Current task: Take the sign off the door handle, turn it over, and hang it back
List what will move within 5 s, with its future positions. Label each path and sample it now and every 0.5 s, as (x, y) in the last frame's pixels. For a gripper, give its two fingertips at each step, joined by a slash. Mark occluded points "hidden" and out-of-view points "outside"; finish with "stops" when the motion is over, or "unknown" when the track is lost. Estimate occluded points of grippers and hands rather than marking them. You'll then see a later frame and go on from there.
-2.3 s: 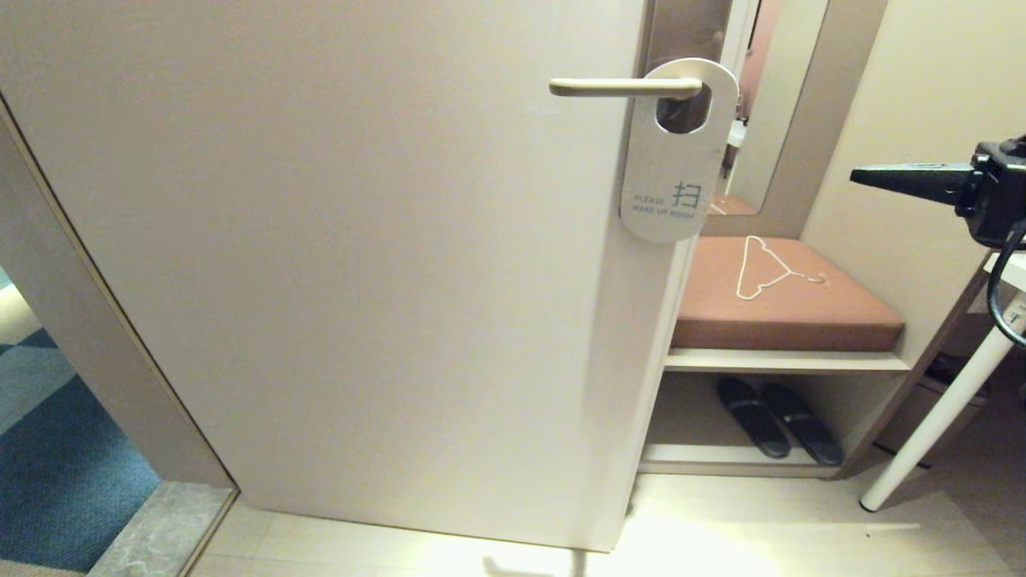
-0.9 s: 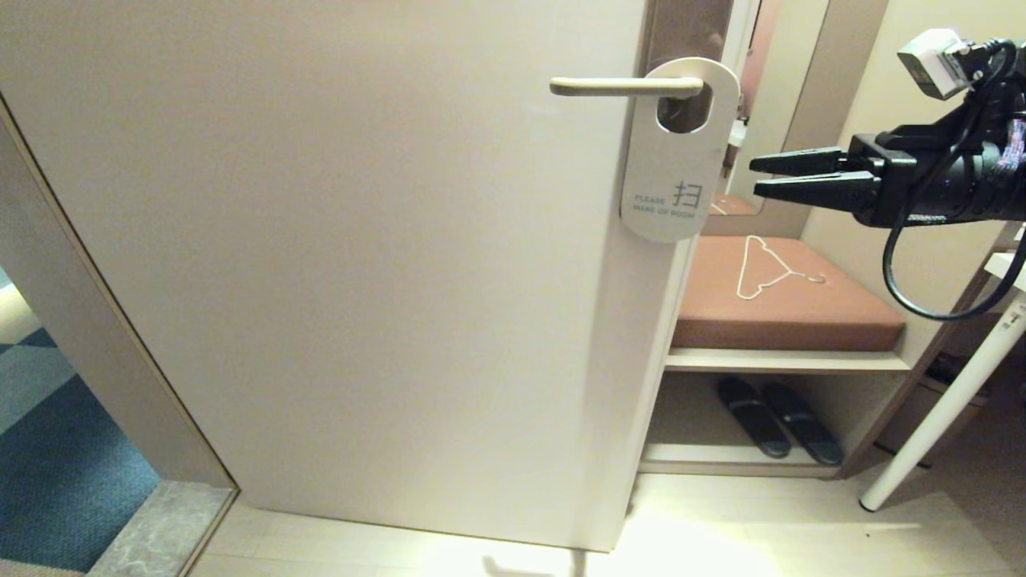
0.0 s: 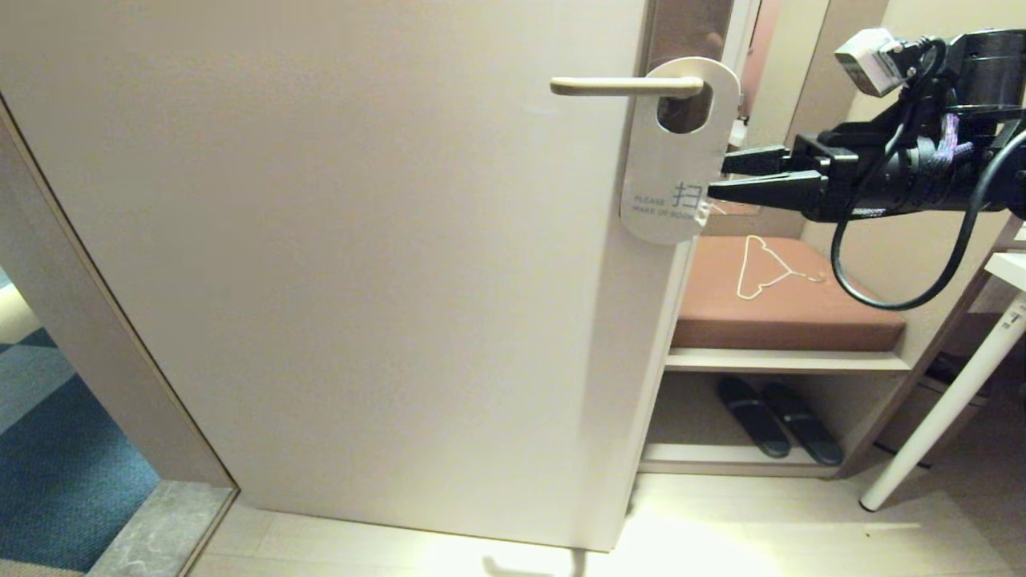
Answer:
robot's right gripper: (710, 185)/(704, 159) (680, 180)/(674, 153) (660, 186)/(655, 159) (655, 189)/(650, 162) (651, 183)/(645, 155) (648, 184)/(640, 156) (651, 188)/(636, 160) (647, 191)/(626, 162) (647, 192)/(629, 164) (654, 196)/(644, 170) (654, 194)/(645, 168)

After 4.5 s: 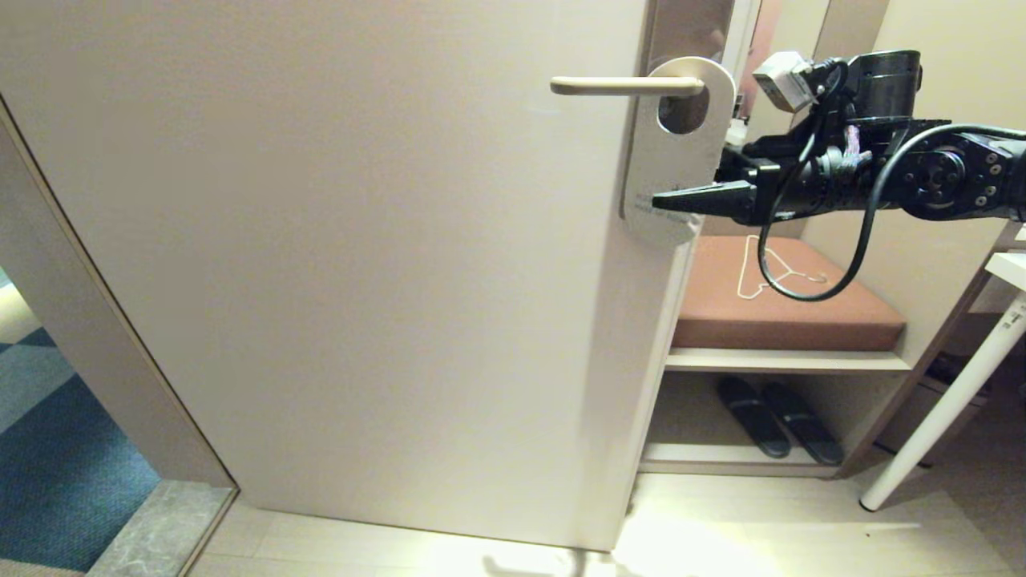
robot's right gripper: (654, 196)/(645, 170) (654, 193)/(645, 167) (651, 188)/(643, 159) (643, 185)/(634, 154) (639, 173)/(636, 163) (639, 171)/(639, 169) (641, 185)/(641, 183) (642, 194)/(642, 192) (642, 202)/(641, 188) (648, 209)/(646, 186) (660, 194)/(656, 175)

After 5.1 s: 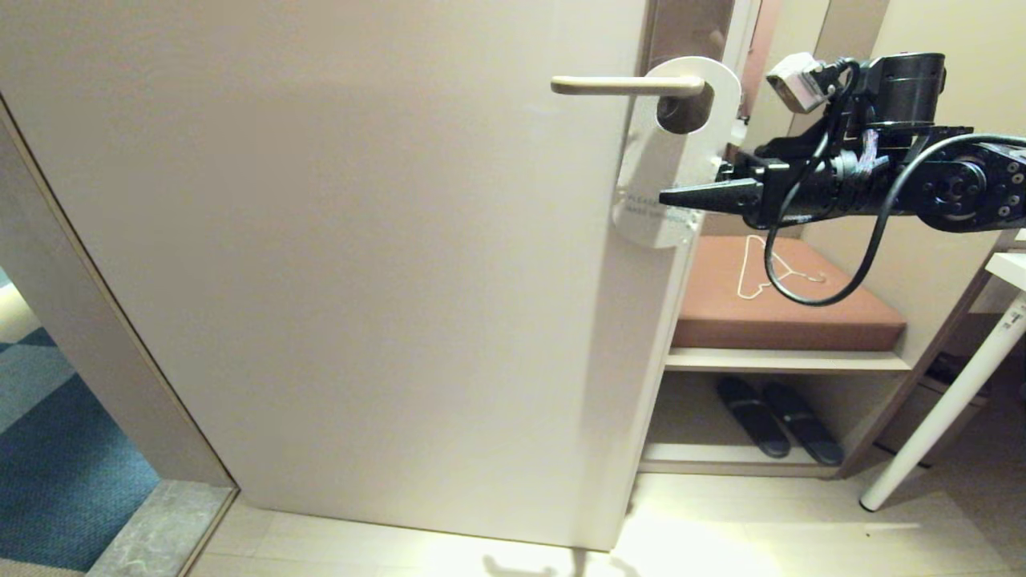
robot's right gripper: (661, 192)/(657, 173) (663, 185)/(655, 164) (663, 180)/(649, 157) (651, 185)/(645, 162) (646, 187)/(648, 165) (649, 180)/(653, 158) (651, 174)/(655, 152) (652, 166)/(656, 152) (654, 160)/(655, 159) stops

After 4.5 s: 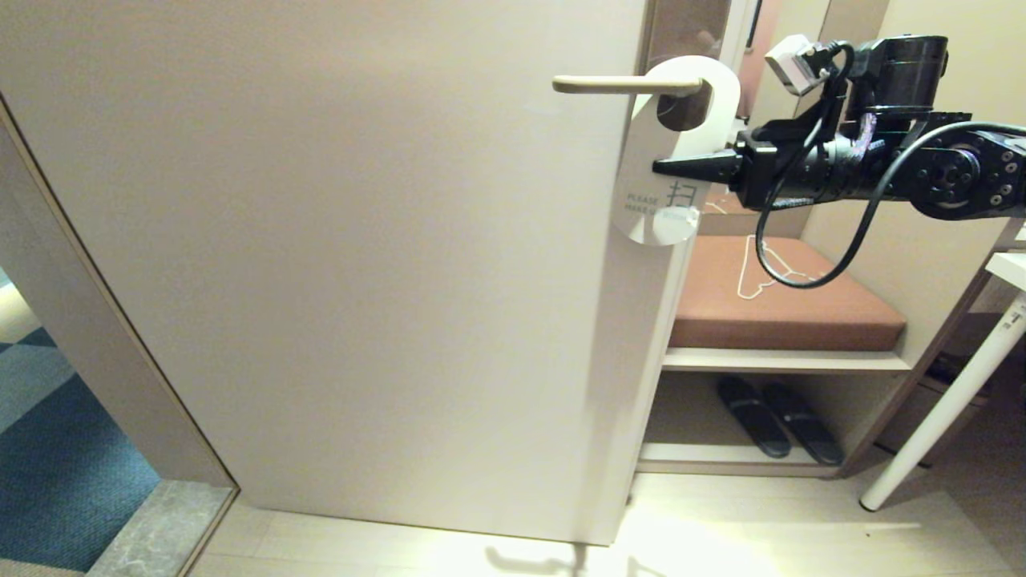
white door hanger sign: (678, 151) (674, 147) (670, 143) (664, 139) (658, 136) (652, 134) (646, 131) (635, 133) (609, 130) (597, 127) (569, 138)
robot's right gripper: (656, 161)/(657, 161) (658, 155)/(658, 155) (652, 149)/(652, 148) (641, 147)/(642, 147) (637, 147)/(638, 146) (631, 148)/(632, 148) (623, 143)/(624, 143) (611, 129)/(612, 129) (591, 121)/(593, 121) (573, 115)/(574, 114) (556, 123)/(558, 122)

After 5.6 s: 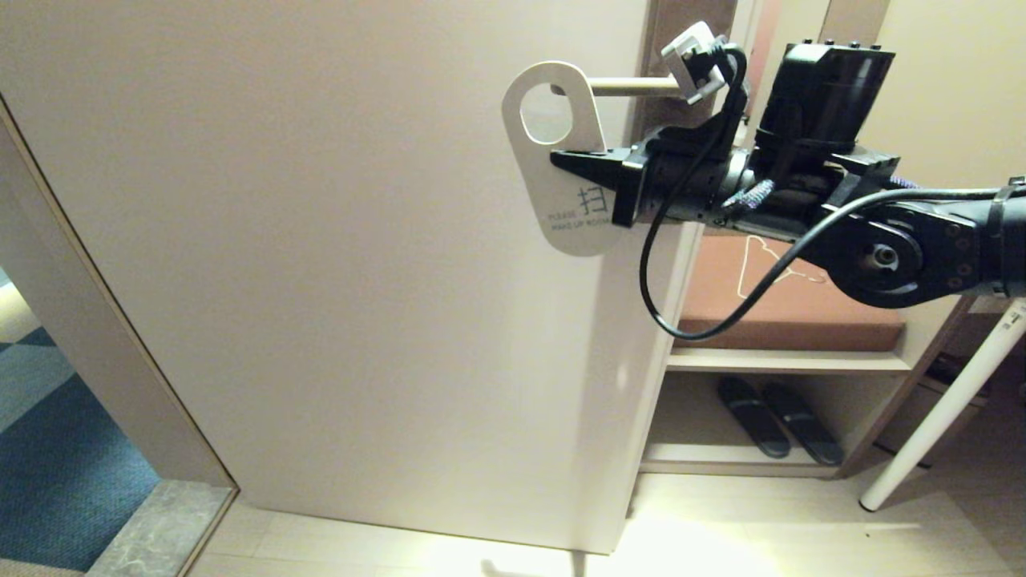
white door hanger sign: (561, 159) (588, 191) (609, 165) (579, 161) (538, 172) (512, 187) (512, 180) (518, 160) (517, 163) (518, 181) (535, 206)
robot's left gripper: outside outside outside outside outside outside (25, 474)/(25, 476) (269, 351)/(269, 354) (425, 278)/(425, 279) (456, 286)/(462, 292) (453, 336)/(474, 360)
robot's right gripper: (550, 148)/(552, 147) (578, 185)/(579, 184) (612, 150)/(613, 149) (579, 150)/(581, 149) (511, 162)/(513, 161) (494, 180)/(496, 179) (489, 172)/(491, 171) (498, 155)/(499, 154) (500, 149)/(502, 149) (487, 156)/(488, 156) (529, 198)/(529, 197)

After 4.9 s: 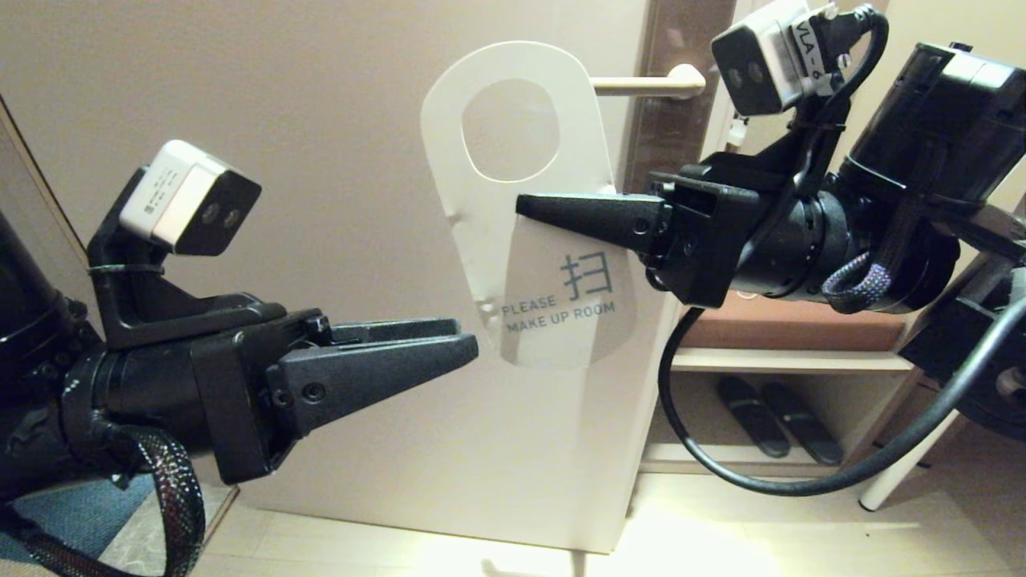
white door hanger sign: (527, 205) (578, 212) (574, 188) (557, 183) (539, 178) (526, 180) (521, 195) (510, 203) (514, 220) stops
robot's left gripper: (454, 330)/(474, 352) (466, 310)/(496, 332) (513, 275)/(556, 281) (530, 279)/(578, 289) (539, 263)/(589, 269) (537, 257)/(588, 263) (539, 260)/(590, 268) (562, 286)/(613, 310) (560, 308)/(606, 341) (555, 308)/(601, 362) (554, 316)/(600, 375)
robot's right gripper: (517, 193)/(517, 192) (566, 199)/(566, 199) (561, 174)/(561, 174) (553, 166)/(553, 166) (533, 157)/(533, 157) (512, 142)/(513, 143) (506, 164)/(506, 165) (497, 178)/(498, 178) (499, 200)/(500, 200) (506, 202)/(506, 202) (500, 196)/(500, 196)

